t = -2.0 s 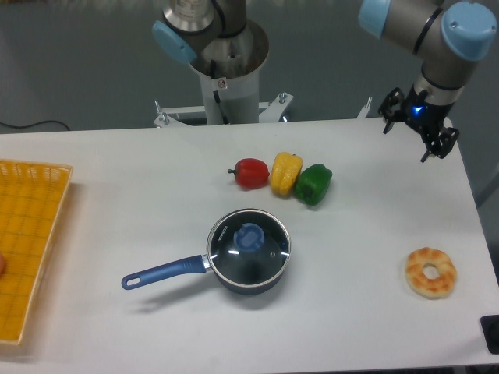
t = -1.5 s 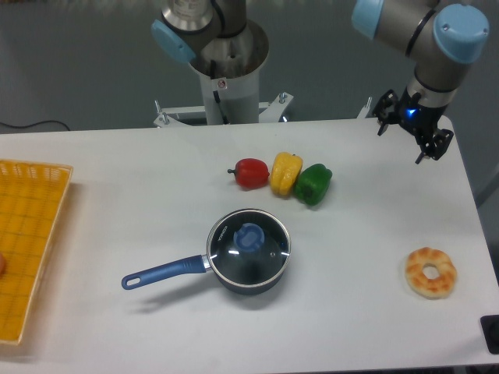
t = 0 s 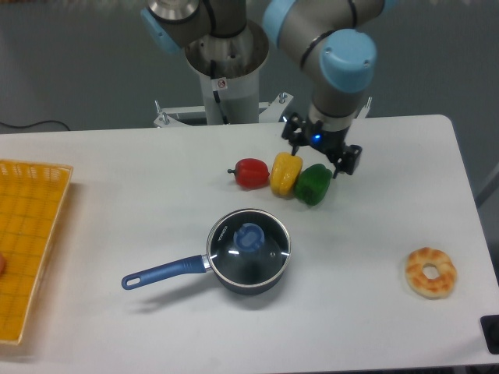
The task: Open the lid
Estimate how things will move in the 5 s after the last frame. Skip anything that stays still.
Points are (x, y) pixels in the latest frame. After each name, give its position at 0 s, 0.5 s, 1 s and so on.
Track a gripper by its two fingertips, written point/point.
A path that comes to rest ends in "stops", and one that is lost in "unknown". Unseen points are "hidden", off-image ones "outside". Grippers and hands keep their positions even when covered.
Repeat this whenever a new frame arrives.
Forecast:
gripper: (334, 173)/(296, 153) (303, 181)/(263, 165) (287, 189)/(244, 179) (281, 203)/(237, 201) (273, 212)/(228, 213) (267, 223)/(223, 228) (270, 226)/(226, 232) (277, 230)/(234, 238) stops

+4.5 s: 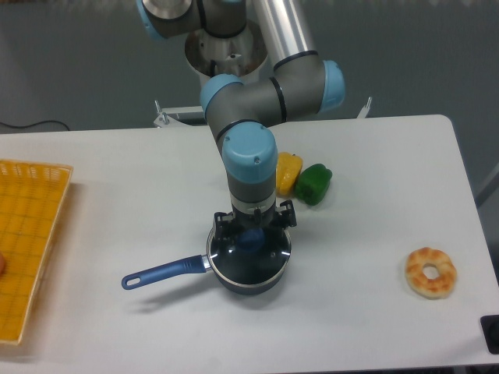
glass lid with blue knob: (249, 248) (249, 248) (249, 248) (249, 248) (249, 248) (249, 248) (249, 248) (249, 248) (251, 247) (258, 243) (266, 238)
gripper: (278, 234)/(235, 241) (278, 234)/(235, 241) (279, 234)/(235, 242) (275, 238)/(232, 246) (271, 239)/(228, 247) (269, 239)/(230, 245) (264, 241)/(235, 246) (262, 241)/(238, 245) (263, 240)/(240, 243) (271, 235)/(249, 239) (278, 232)/(256, 236)

